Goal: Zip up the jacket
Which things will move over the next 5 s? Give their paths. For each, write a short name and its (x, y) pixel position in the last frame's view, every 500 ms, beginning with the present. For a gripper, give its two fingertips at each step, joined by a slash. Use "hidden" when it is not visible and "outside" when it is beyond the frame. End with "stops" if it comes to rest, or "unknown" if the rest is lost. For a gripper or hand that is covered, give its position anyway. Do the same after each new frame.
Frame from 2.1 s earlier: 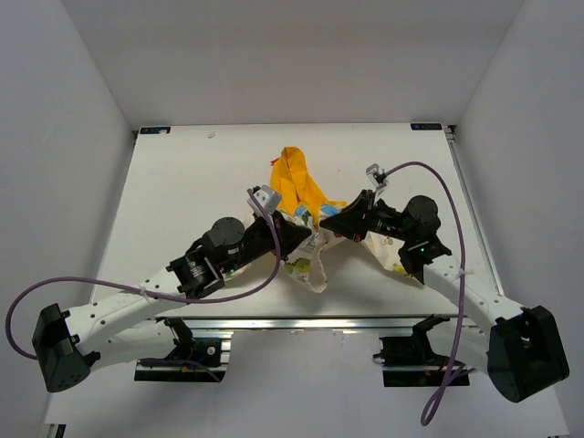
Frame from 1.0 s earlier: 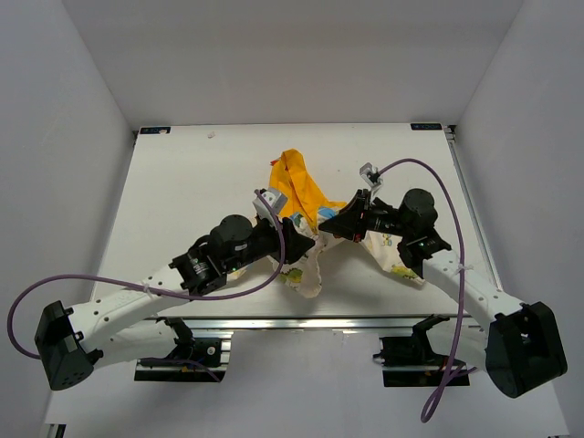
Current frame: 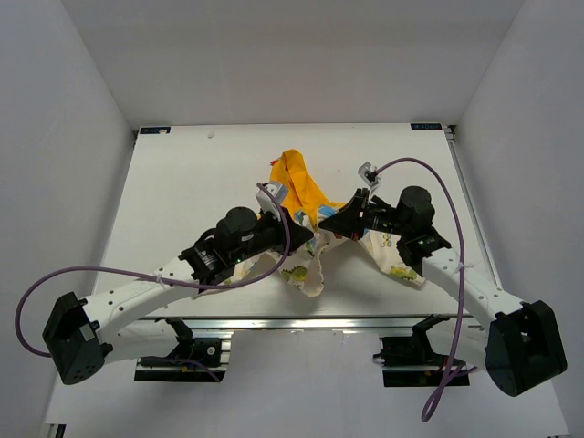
robot's left gripper: (313, 233)/(313, 233) (314, 238)/(314, 238) (318, 248)/(318, 248) (318, 250)/(318, 250) (316, 258)/(316, 258) (315, 245)/(315, 245) (317, 232)/(317, 232) (312, 236)/(312, 236) stops
robot's right gripper: (318, 222)/(318, 222) (318, 223)/(318, 223) (316, 221)/(316, 221) (317, 220)/(317, 220) (318, 221)/(325, 217) (338, 226)/(360, 219) (328, 251)/(353, 237) (316, 240)/(336, 228) (312, 240)/(328, 230) (314, 238)/(323, 232) (319, 234)/(329, 229)

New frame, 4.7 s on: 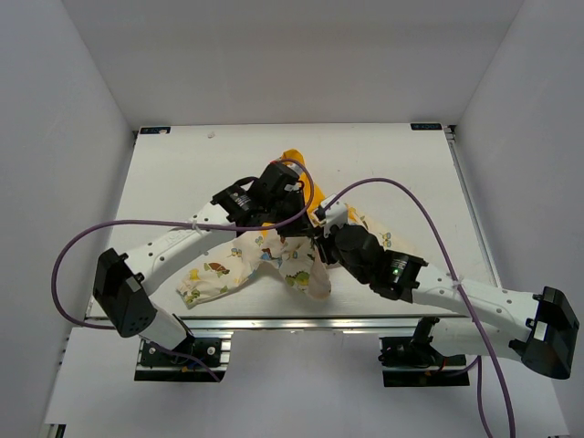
robot's left gripper: (315, 234)/(315, 234) (311, 238)/(311, 238) (311, 239)/(311, 239) (309, 240)/(309, 240) (311, 240)/(311, 240) (306, 243)/(306, 243) (300, 246)/(300, 246) stops
robot's right gripper: (314, 237)/(323, 231) (324, 233)/(335, 228) (315, 244)/(331, 233) (311, 239)/(326, 228) (315, 231)/(316, 231) (317, 234)/(317, 234) (313, 234)/(313, 234) stops

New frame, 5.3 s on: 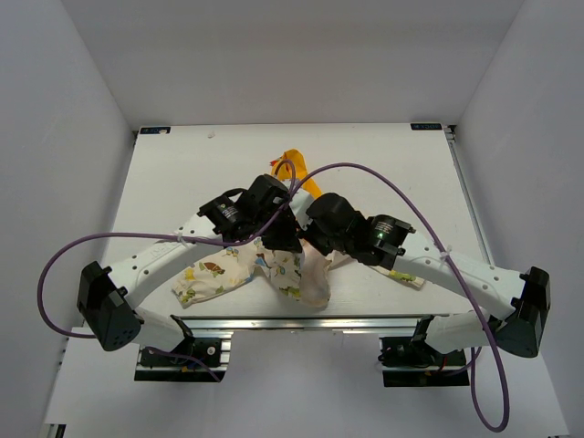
robot's left gripper: (301, 251)/(301, 251) (300, 253)/(300, 253) (299, 254)/(299, 254) (301, 250)/(301, 250) (300, 246)/(300, 246) (298, 252)/(298, 252) (275, 239)/(297, 247) (263, 212)/(296, 227) (286, 214)/(314, 240) (282, 213)/(310, 238) (280, 204)/(307, 227)
robot's right gripper: (310, 235)/(310, 235) (308, 238)/(309, 237) (308, 237)/(308, 237) (306, 226)/(306, 226) (305, 218)/(305, 218) (309, 230)/(309, 230) (307, 217)/(307, 217) (309, 212)/(309, 212) (304, 210)/(304, 210) (308, 211)/(308, 211) (309, 211)/(309, 211)

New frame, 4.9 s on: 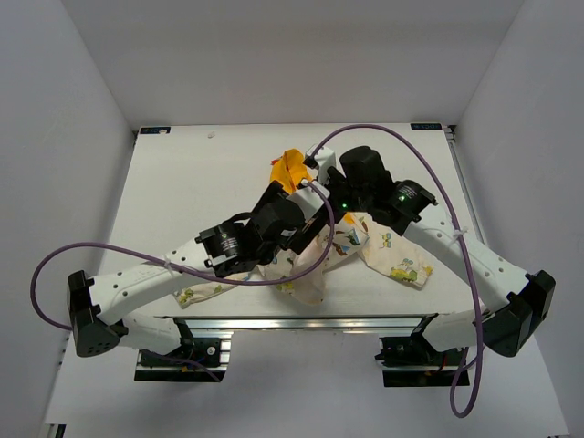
cream printed jacket with yellow hood: (304, 237) (304, 237) (304, 237) (304, 237) (304, 237) (304, 236) (303, 234) (289, 206) (285, 193) (315, 173) (320, 174)
robot's left gripper: (277, 203)/(305, 226) (286, 206)/(309, 228) (294, 206)/(311, 224) (294, 208)/(309, 222) (302, 215)/(302, 215) (290, 215)/(290, 215) (288, 223)/(288, 223) (282, 251)/(282, 251) (290, 290)/(290, 290) (273, 267)/(290, 272) (256, 207)/(278, 205)
robot's right gripper: (308, 213)/(308, 213) (309, 210)/(309, 210) (311, 211)/(311, 211) (313, 211)/(313, 211) (314, 210)/(314, 210) (299, 201)/(299, 201) (305, 189)/(305, 189) (284, 149)/(284, 149) (314, 130)/(314, 130) (323, 114)/(345, 103) (358, 150)/(384, 148)

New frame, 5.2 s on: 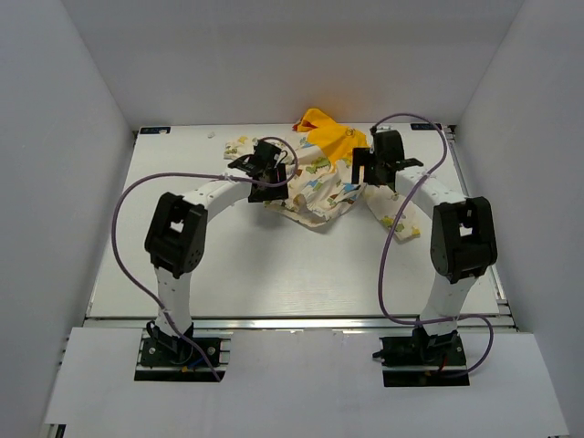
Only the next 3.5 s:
cream printed jacket with yellow hood: (322, 174) (322, 174) (323, 201) (323, 218) (323, 221) (319, 218) (318, 213) (320, 211)
robot's left gripper: (262, 200)/(283, 198) (280, 201)/(280, 201) (264, 223)/(264, 223) (233, 280)/(254, 275) (229, 210)/(256, 201) (228, 208)/(252, 198) (191, 209)/(212, 194) (179, 193)/(203, 177)
robot's right gripper: (356, 178)/(381, 178) (376, 213)/(385, 214) (410, 210)/(410, 210) (420, 224)/(438, 229) (369, 201)/(396, 201) (344, 205)/(367, 209) (350, 193)/(373, 199) (371, 155)/(398, 159)

